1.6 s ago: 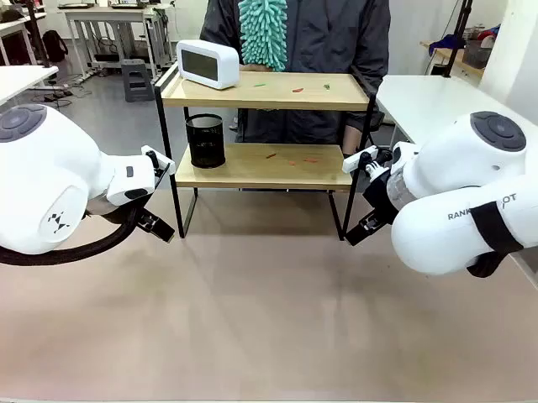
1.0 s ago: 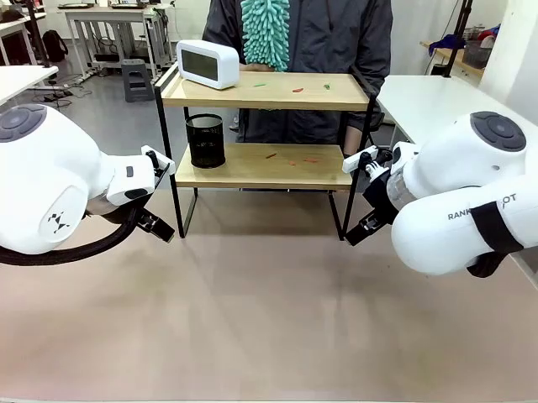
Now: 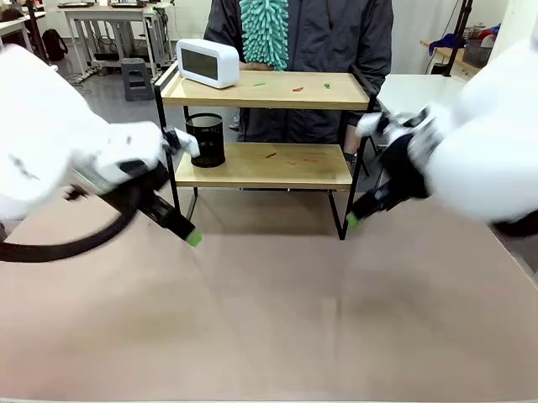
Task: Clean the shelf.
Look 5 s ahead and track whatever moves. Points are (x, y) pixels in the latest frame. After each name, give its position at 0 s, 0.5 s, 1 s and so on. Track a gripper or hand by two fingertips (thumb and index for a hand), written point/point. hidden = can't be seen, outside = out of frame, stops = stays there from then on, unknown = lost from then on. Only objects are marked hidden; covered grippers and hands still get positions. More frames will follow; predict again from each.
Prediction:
turquoise microfiber duster: (264, 29) (225, 27) (185, 25) (146, 36) (130, 71) (130, 76) stops
hand on the left: (262, 60)/(274, 66) (238, 55)/(245, 63) (213, 51)/(215, 60) (188, 50)/(188, 61) (174, 58)/(176, 72) (170, 58)/(174, 73) (169, 58)/(174, 72) (169, 57)/(173, 73) (168, 58)/(172, 73) (166, 57)/(171, 74) (150, 95)/(154, 107)
robot's left gripper: (195, 243)/(171, 223) outside outside outside outside (22, 5)/(32, 57) (70, 47)/(72, 93) (90, 64)/(93, 111) (101, 84)/(101, 86) (107, 74)/(108, 88) (108, 81)/(109, 87)
robot's right gripper: (383, 210)/(351, 222) outside outside outside outside stops

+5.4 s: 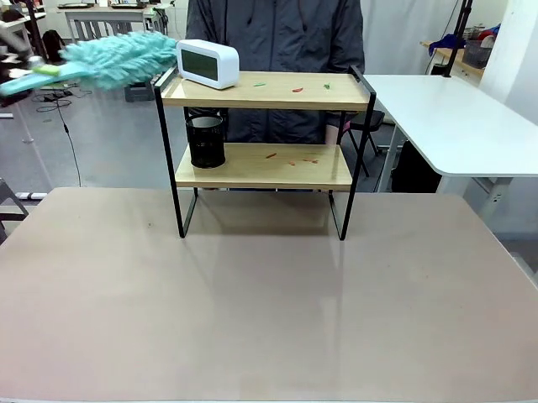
turquoise microfiber duster: (103, 63) (29, 124) (29, 171) (28, 166) (27, 164) (27, 160) (46, 50) (76, 49) (100, 43) (150, 42) (182, 65)
white digital clock: (208, 64) (208, 64) (208, 64) (208, 64) (221, 32) (236, 12) (241, 18) (242, 17) (256, 10) (277, 6) (291, 4)
hand on the left: (193, 134)/(196, 151) (190, 144)/(188, 160) (192, 97)/(184, 109) (201, 55)/(189, 70) (208, 32)/(221, 34) (223, 25)/(246, 18) (231, 27)/(253, 24) (231, 29)/(254, 23) (245, 18)/(268, 13) (265, 12)/(289, 9) (280, 7)/(303, 5)
hand on the right: (322, 171)/(324, 186) (314, 174)/(318, 189) (313, 173)/(317, 189) (315, 172)/(319, 188) (317, 172)/(320, 190) (315, 174)/(319, 190) (316, 175)/(319, 189) (319, 175)/(322, 188) (327, 171)/(330, 186) (339, 172)/(341, 185) (344, 174)/(347, 187)
robot's left gripper: (57, 77)/(58, 84) outside outside outside outside outside outside outside (25, 62)/(20, 66) (122, 58)/(116, 61) (144, 88)/(138, 90)

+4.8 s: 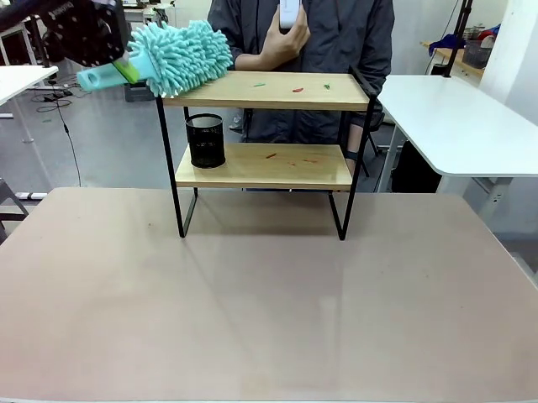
turquoise microfiber duster: (166, 62) (205, 71) (244, 79) (262, 92) (223, 88) (168, 21) (116, 53) (63, 86) (21, 111) stops
white digital clock: (289, 4) (293, 4) (296, 4) (296, 4) (296, 4) hidden hidden hidden (204, 63) stops
black mesh pen holder: (206, 141) (206, 141) (206, 141) (206, 141) (206, 141) (206, 141) (206, 141) (206, 141) (207, 139) (239, 101) (291, 29)
thin green scrap: (260, 85) hidden hidden hidden (311, 260) stops
red scrap: (298, 90) (298, 90) (303, 91) (330, 140) (311, 273) stops
green scrap: (326, 86) (326, 86) (326, 86) hidden (356, 278) stops
hand on the left: (278, 7)/(302, 5) (282, 6)/(305, 6) (285, 6)/(308, 6) (285, 6)/(308, 6) (285, 6)/(308, 6) (265, 29)/(288, 29) (254, 60)/(258, 60) (244, 91)/(228, 91) (235, 118)/(201, 117) (251, 89)/(224, 95) (285, 17)/(291, 32)
robot's left gripper: (137, 80)/(131, 82) (162, 95)/(156, 97) (214, 104)/(208, 105) (216, 110)/(212, 112) (106, 84)/(107, 88) (31, 18)/(34, 25) outside outside outside stops

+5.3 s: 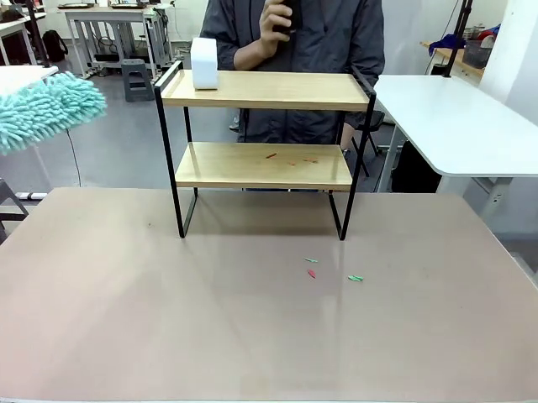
turquoise microfiber duster: (25, 118) (63, 175) (102, 218) (141, 200) (152, 182) (191, 159) (214, 160) (241, 168) (243, 190) (223, 215) (157, 158)
black mesh pen holder: (286, 8) (278, 19) (274, 26) (285, 22) (308, 18) (316, 17) (317, 19) (319, 22) stops
thin red scrap: (271, 155) (271, 155) (271, 155) (271, 155) (271, 155) (271, 155) (271, 155) hidden hidden (324, 267) (324, 267)
small orange-red scrap: (292, 163) (292, 163) (292, 163) (292, 163) (292, 163) (292, 163) (292, 163) (292, 163) hidden (331, 261) (331, 261)
twisted pinkish-red scrap: (310, 160) (310, 160) (310, 160) (310, 160) (310, 160) (310, 160) (310, 160) (310, 160) (323, 194) (337, 243) (337, 243)
hand on the left: (282, 0)/(291, 11) (276, 9)/(285, 23) (274, 16)/(281, 31) (286, 13)/(293, 28) (312, 8)/(317, 23) (319, 7)/(324, 23) (320, 11)/(325, 26) stops
hand on the right: (336, 171)/(339, 185) (332, 173)/(335, 186) (330, 173)/(332, 186) (337, 171)/(339, 185) (346, 172)/(349, 186) (351, 174)/(354, 189) stops
robot's left gripper: outside outside (22, 241)/(22, 239) (54, 238)/(53, 237) (94, 213)/(91, 213) (155, 191)/(151, 192) (186, 190)/(181, 191) (212, 201)/(208, 202) (228, 219)/(224, 219) (132, 232)/(132, 232) (89, 205)/(91, 206)

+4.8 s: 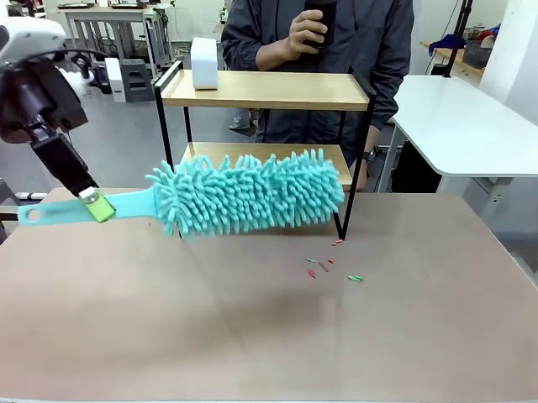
turquoise microfiber duster: (202, 198) (91, 99) (21, 59) (9, 76) (7, 76) (7, 74) hidden (92, 38) (134, 76) (205, 143) (229, 168)
black mesh pen holder: (320, 23) (318, 23) (306, 43) (253, 106) (218, 136) (213, 139) (213, 139) (213, 139) (213, 139) hidden (213, 139)
hand on the left: (322, 13)/(327, 29) (321, 15)/(325, 30) (305, 38)/(310, 52) (264, 98)/(239, 106) (237, 125)/(196, 128) (246, 126)/(224, 127) (250, 160)/(242, 168) (255, 176)/(250, 190) (255, 176)/(251, 190) outside (255, 176)/(251, 190)
robot's left gripper: (108, 219)/(110, 220) outside outside outside outside outside outside outside outside/(7, 146) (54, 181)/(62, 190) (90, 193)/(95, 201)
robot's right gripper: outside outside outside outside outside outside outside (510, 8)/outside (494, 40)/outside (409, 58)/(424, 3) (316, 112)/(318, 65)

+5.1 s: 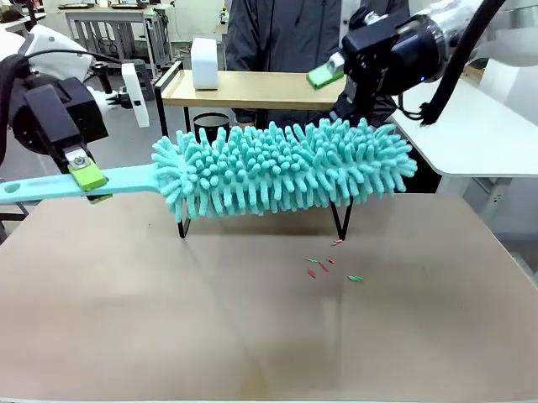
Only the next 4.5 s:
turquoise microfiber duster: (231, 171) (240, 165) (238, 163) (242, 162) (243, 163) (258, 160) (282, 154) (412, 25) (500, 34) (483, 144)
hand on the right: outside outside outside outside outside outside (353, 174)/(356, 189) (354, 173)/(357, 189) (355, 172)/(358, 189) (364, 181)/(368, 193)
robot's left gripper: (96, 189)/(101, 197) (103, 181)/(108, 189) (107, 177)/(111, 185) (109, 177)/(113, 185) (110, 175)/(114, 184) (105, 162)/(119, 190) (48, 67)/(84, 115) outside outside/(12, 80) (10, 56)/(40, 103)
robot's right gripper: (309, 126)/(311, 80) (311, 162)/(319, 112) (328, 173)/(336, 123) (327, 168)/(333, 133) (328, 161)/(330, 150) (329, 160)/(330, 150) (347, 144)/(348, 135) (515, 22)/(526, 6) outside (491, 153)/(489, 146)

